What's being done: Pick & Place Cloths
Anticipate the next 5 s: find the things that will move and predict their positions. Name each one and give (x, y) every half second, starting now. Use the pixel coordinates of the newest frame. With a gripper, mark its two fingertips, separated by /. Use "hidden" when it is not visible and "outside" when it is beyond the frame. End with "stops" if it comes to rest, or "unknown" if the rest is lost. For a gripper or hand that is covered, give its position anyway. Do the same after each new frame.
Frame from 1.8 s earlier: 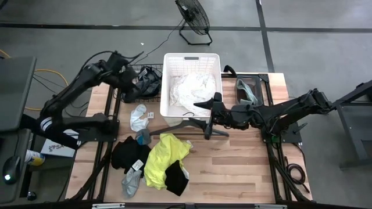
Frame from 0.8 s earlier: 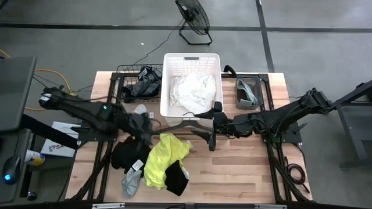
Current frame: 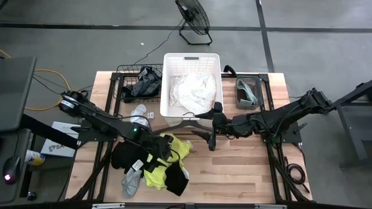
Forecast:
black sock: (176, 178) (176, 178) (176, 178) (176, 179) (176, 179) (178, 166) (179, 153) (181, 140) (181, 139) stops
robot's left gripper: (173, 159)/(167, 167) (177, 159)/(173, 168) (175, 161)/(173, 170) (176, 166)/(174, 174) (176, 170)/(175, 172) (177, 169)/(177, 169) (178, 146)/(178, 146) (178, 134)/(178, 134) (178, 131)/(178, 131) stops
robot's right gripper: (192, 131)/(195, 117) (192, 131)/(195, 117) (193, 131)/(195, 117) (193, 131)/(196, 117) (193, 131)/(196, 117) (193, 131)/(196, 118) (193, 134)/(196, 120) (187, 139)/(190, 126) (182, 144)/(183, 130) (175, 141)/(176, 129) (175, 138)/(175, 138)

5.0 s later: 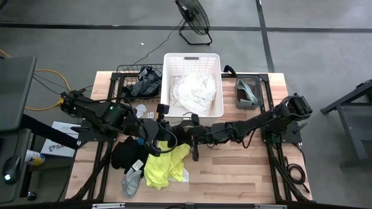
black sock: (181, 137) (181, 136) (188, 128) (216, 106) (234, 96) (244, 89) (244, 90) stops
robot's left gripper: (178, 131)/(178, 131) (178, 127)/(177, 134) (164, 108)/(164, 120) (158, 109)/(159, 120) (159, 113)/(160, 124) (159, 114)/(160, 125) (159, 114)/(160, 125) (159, 114)/(160, 125) (159, 114)/(160, 125) (158, 114)/(159, 124) (155, 112)/(156, 123)
robot's right gripper: (175, 138)/(175, 138) (175, 138)/(175, 138) (186, 127)/(186, 127) (214, 102)/(214, 102) (234, 88)/(234, 88) (247, 81)/(247, 81) (251, 82)/(251, 82) (249, 88)/(249, 88) (249, 96)/(249, 95) (248, 99)/(249, 99) (245, 99)/(251, 99)

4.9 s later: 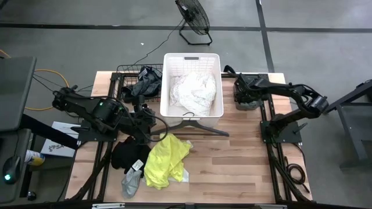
white sock with tag: (139, 118) (139, 118) (139, 118) (139, 118) (139, 118) (139, 118) (139, 118) (139, 118) (140, 119) (142, 117) (146, 111)
robot's left gripper: (155, 113)/(156, 123) (155, 112)/(156, 123) (154, 109)/(156, 120) (145, 108)/(148, 117) (136, 112)/(141, 118) (128, 109)/(135, 113) (132, 111)/(139, 114) (132, 115)/(138, 119) (135, 117)/(136, 117) (140, 114)/(140, 114) (144, 104)/(144, 104)
robot's right gripper: (246, 99)/(251, 99) (238, 98)/(248, 97) (241, 89)/(252, 88) (237, 88)/(248, 85) (232, 90)/(243, 87) (228, 88)/(238, 83) (223, 94)/(233, 88) (222, 97)/(231, 91) stops

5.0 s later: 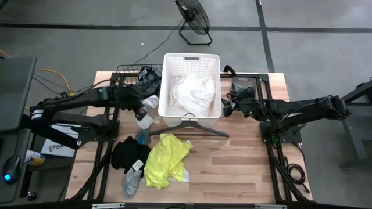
white sock with tag: (146, 111) (149, 100) (149, 91) (156, 84) (169, 94) (181, 101) (191, 105) (191, 108) stops
robot's left gripper: (144, 104)/(144, 104) (143, 93)/(143, 93) (147, 83)/(147, 83) (154, 74)/(154, 74) (169, 86)/(169, 86) (185, 92)/(185, 92) (194, 92)/(194, 92) (196, 99)/(196, 99) (196, 99)/(196, 99) (196, 100)/(196, 100) (197, 94)/(196, 100)
robot's right gripper: (221, 99)/(230, 92) (216, 98)/(224, 91) (210, 101)/(216, 92) (197, 107)/(202, 95) (193, 111)/(197, 97) (194, 109)/(198, 95) (194, 110)/(198, 96) (195, 111)/(196, 97) (190, 109)/(191, 95) (190, 102)/(191, 99) (190, 101)/(190, 101)

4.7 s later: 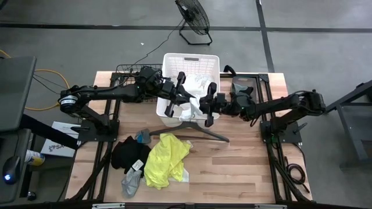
white sock with tag: (192, 108) (194, 106) (208, 99) (227, 85) (237, 85) (239, 91) (241, 93) (242, 95) stops
robot's left gripper: (197, 99)/(197, 100) (194, 90)/(192, 101) (182, 84)/(180, 97) (172, 85)/(172, 97) (171, 87)/(171, 99) stops
robot's right gripper: (190, 101)/(190, 101) (192, 99)/(192, 99) (204, 89)/(204, 89) (228, 74)/(228, 74) (243, 75)/(243, 75) (248, 76)/(248, 76) (244, 82)/(245, 82) (249, 92)/(249, 92) (250, 98)/(250, 98) (248, 96)/(253, 95) (244, 91)/(252, 91)

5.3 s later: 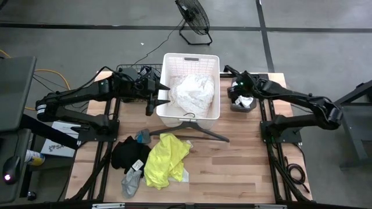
robot's left gripper: (170, 89)/(170, 101) (170, 89)/(170, 101) (170, 90)/(170, 101) (170, 91)/(170, 102) (169, 91)/(169, 102) (169, 91)/(169, 102) (162, 93)/(162, 104) (144, 100)/(147, 109) (132, 113)/(138, 119) (137, 128)/(143, 134) (138, 134)/(144, 140)
robot's right gripper: (235, 90)/(239, 89) (226, 93)/(226, 93) (235, 95)/(235, 95) (243, 97)/(244, 97) (242, 99)/(242, 99) (243, 92)/(244, 92) (239, 90)/(243, 89) (232, 93)/(236, 91) (231, 97)/(235, 94) stops

